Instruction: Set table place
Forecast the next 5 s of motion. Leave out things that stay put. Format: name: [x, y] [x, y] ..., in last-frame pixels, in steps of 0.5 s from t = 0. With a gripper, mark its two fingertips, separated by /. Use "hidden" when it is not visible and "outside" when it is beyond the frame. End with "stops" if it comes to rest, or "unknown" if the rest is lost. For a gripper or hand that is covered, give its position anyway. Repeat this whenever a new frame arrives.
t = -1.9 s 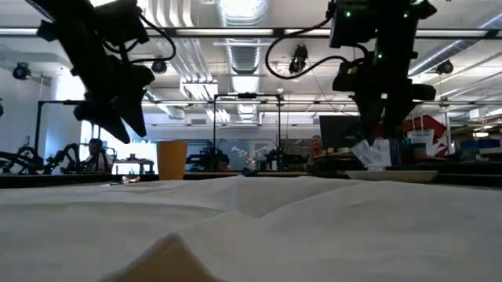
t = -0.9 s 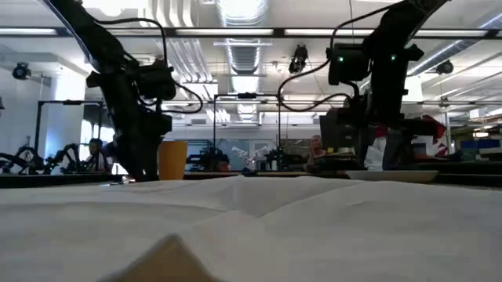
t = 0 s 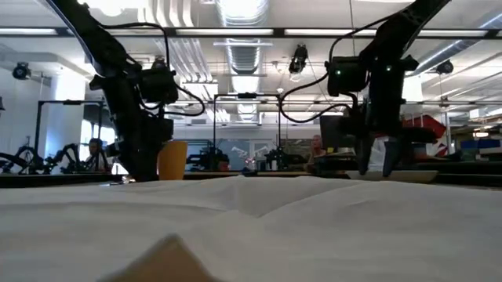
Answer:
right gripper: [362, 175]/[386, 176] [364, 177]/[381, 178] [366, 179]/[376, 179] [367, 181]/[372, 181] [353, 179]/[364, 180] [339, 176]/[357, 180] [338, 171]/[359, 174] [343, 175]/[365, 177] [346, 182]/[361, 182] [347, 184]/[353, 183] [349, 180]/[353, 180]

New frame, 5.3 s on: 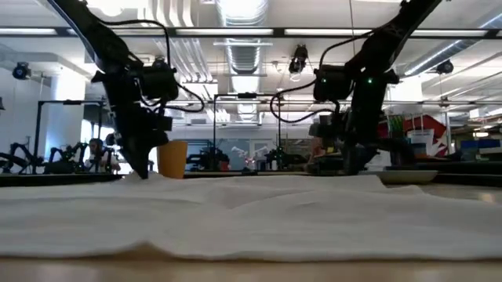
white cloth placemat: [248, 210] [246, 204] [245, 186] [243, 174] [240, 166] [239, 161] [232, 150] [233, 169] [232, 156] [233, 148] [232, 142]
left gripper: [144, 179]/[147, 178] [151, 155]/[155, 154] [146, 139]/[150, 137] [138, 125]/[142, 123] [133, 113]/[136, 111] [127, 100]/[130, 99] [133, 62]/[137, 60] [145, 68]/[149, 66] [128, 44]/[133, 42] [102, 46]/[108, 43] [82, 57]/[88, 55]
right gripper: [348, 178]/[353, 178] [337, 158]/[341, 157] [338, 127]/[342, 126] [339, 98]/[344, 98] [347, 87]/[354, 87] [361, 86]/[367, 86] [366, 72]/[373, 71] [335, 63]/[341, 62] [344, 27]/[350, 27] [367, 11]/[374, 11] [380, 28]/[386, 28]

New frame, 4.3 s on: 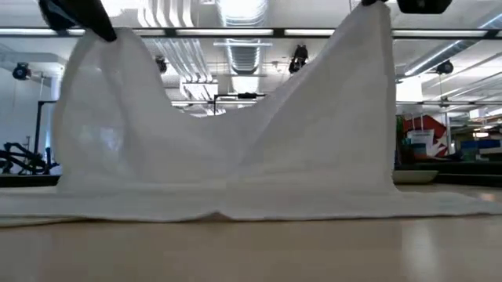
white cloth placemat: [234, 150] [233, 145] [231, 139] [230, 140] [234, 154] [229, 155] [222, 167] [215, 184] stops
left gripper: [111, 42]/[116, 38] [90, 53]/[96, 50] [70, 64]/[75, 62] [65, 75]/[71, 74] [49, 101]/[55, 99] [58, 93]/[63, 90] [61, 89]/[66, 87] [61, 91]/[65, 89] stops
right gripper: [362, 5]/[369, 5] [375, 22]/[381, 21] [387, 38]/[394, 38] [397, 43]/[402, 42] [406, 71]/[413, 70] [383, 89]/[390, 89] [368, 102]/[375, 102] [355, 104]/[361, 105] [320, 110]/[329, 112] [274, 130]/[291, 134] [228, 151]/[254, 157]

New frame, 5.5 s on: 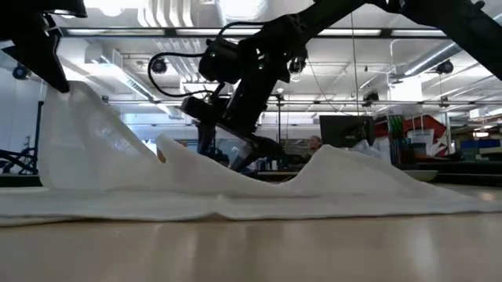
white cloth placemat: [215, 184] [215, 184] [215, 184] [215, 184] [215, 184] [215, 184] [215, 184] [216, 183] [220, 177] [225, 165] [222, 159]
right gripper: [200, 163]/[231, 172] [202, 164]/[228, 171] [197, 160]/[231, 172] [204, 165]/[232, 174] [210, 172]/[235, 177] [214, 175]/[234, 179] [221, 176]/[229, 177] [224, 164]/[230, 163] [258, 117]/[263, 116] [302, 86]/[308, 85] [330, 84]/[336, 83]

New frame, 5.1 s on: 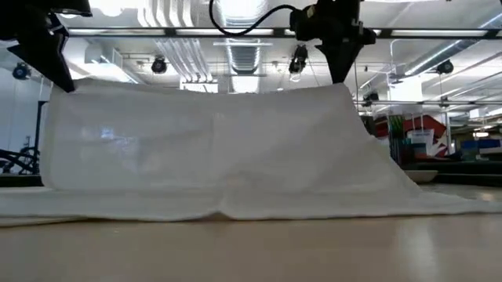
white cloth placemat: [221, 157] [224, 157] [215, 173] [209, 183] [209, 183] [209, 183] [208, 183] [207, 183] [207, 183] [212, 177] [213, 170]
left gripper: [70, 92]/[74, 90] [88, 90]/[93, 88] [98, 92]/[103, 89] [105, 92]/[110, 90] [105, 93]/[109, 91] [104, 93]/[109, 91] [105, 94]/[110, 92] [107, 95]/[111, 93] [105, 98]/[110, 96] stops
right gripper: [334, 85]/[340, 84] [340, 85]/[347, 85] [341, 92]/[346, 92] [314, 114]/[319, 114] [286, 153]/[291, 153] [274, 162]/[296, 164] [276, 167]/[297, 169] [281, 172]/[296, 173] [286, 175]/[294, 175] [298, 148]/[303, 147] [308, 130]/[313, 128]

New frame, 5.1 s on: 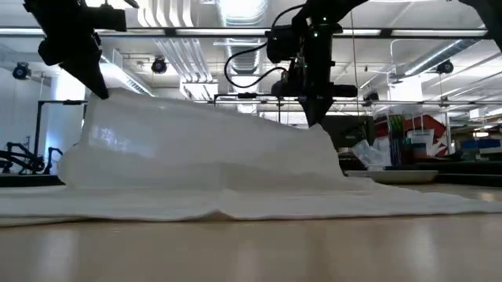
white cloth placemat: [213, 168] [219, 164] [221, 161] [227, 160] [231, 160] [233, 159] [233, 158] [232, 160] [229, 165] stops
left gripper: [104, 99]/[108, 97] [117, 89]/[122, 87] [124, 82]/[128, 80] [120, 87]/[124, 85] [109, 93]/[113, 91] [106, 87]/[111, 84] [105, 78]/[110, 76] [94, 84]/[99, 81] [77, 99]/[82, 97] [74, 98]/[81, 96] [60, 96]/[67, 94]
right gripper: [310, 127]/[315, 125] [319, 119]/[325, 118] [324, 115]/[329, 114] [330, 98]/[336, 96] [338, 91]/[344, 89] [349, 84]/[355, 82] [357, 78]/[364, 77] [361, 74]/[367, 72] [360, 71]/[366, 68] [359, 59]/[366, 56] [381, 63]/[388, 61]

